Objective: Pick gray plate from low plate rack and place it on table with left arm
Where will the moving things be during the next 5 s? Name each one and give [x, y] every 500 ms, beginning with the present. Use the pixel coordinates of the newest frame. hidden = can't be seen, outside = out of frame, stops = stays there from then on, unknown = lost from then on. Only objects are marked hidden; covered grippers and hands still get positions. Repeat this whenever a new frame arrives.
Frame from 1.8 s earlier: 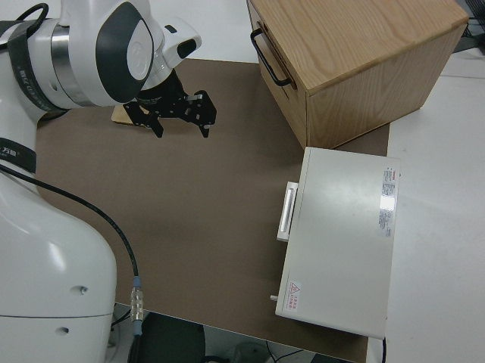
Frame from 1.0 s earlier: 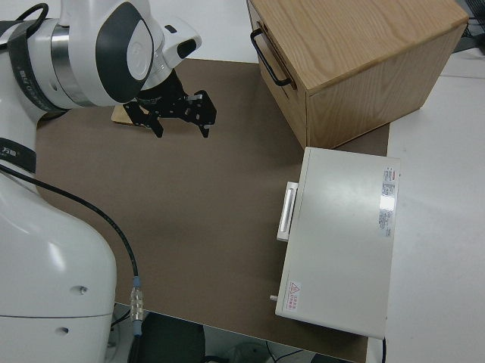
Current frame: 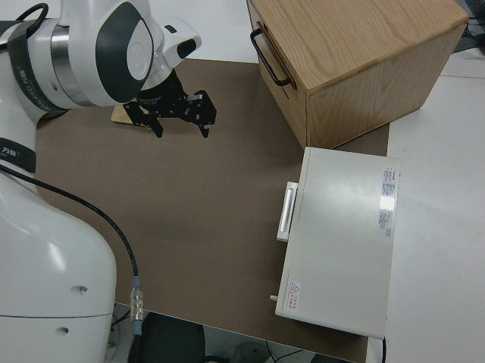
gray plate: hidden hidden hidden hidden hidden [34, 176] [41, 178] [45, 179] [49, 180] stops

